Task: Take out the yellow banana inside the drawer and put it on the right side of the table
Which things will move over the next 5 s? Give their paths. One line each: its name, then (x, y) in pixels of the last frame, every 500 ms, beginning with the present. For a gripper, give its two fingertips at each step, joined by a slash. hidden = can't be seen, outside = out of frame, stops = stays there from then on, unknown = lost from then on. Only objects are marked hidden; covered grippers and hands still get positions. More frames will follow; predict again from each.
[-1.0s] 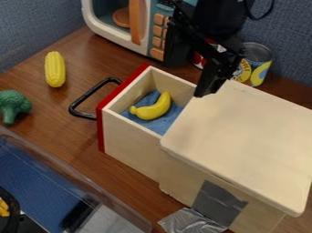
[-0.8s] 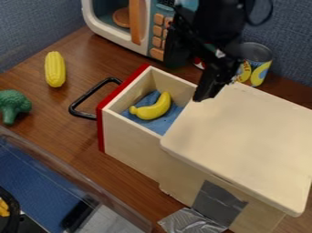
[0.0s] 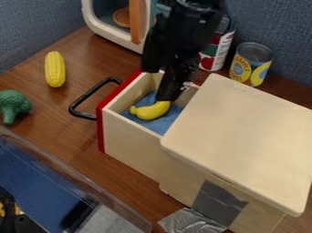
yellow toy banana: (152, 108) (152, 108) (152, 108) (152, 108) (151, 107) (149, 107) (147, 107) (148, 107) (154, 90) (149, 55) (111, 43)
red-fronted wooden drawer with black handle: (145, 120) (145, 120) (145, 120) (145, 120) (144, 119) (143, 118) (141, 119) (140, 118) (137, 117) stops
black robot gripper: (149, 71)/(164, 100) (143, 82)/(151, 112) (141, 83)/(147, 112) (144, 80)/(148, 108) (145, 79)/(147, 108) (146, 97)/(147, 126) (141, 107)/(141, 132) (139, 110)/(138, 126) (138, 95)/(137, 108) (133, 63)/(134, 75) (101, 52)/(106, 62)

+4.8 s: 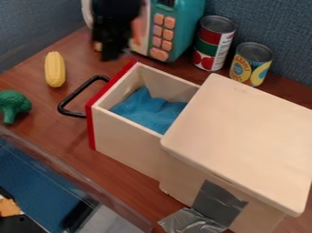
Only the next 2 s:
yellow toy banana: (114, 41) (106, 47) (99, 52) (95, 60) (94, 66)
black robot gripper: (104, 50)/(109, 60) (95, 56)/(102, 65) (86, 62)/(95, 70) (78, 57)/(93, 70) (69, 36)/(91, 56)

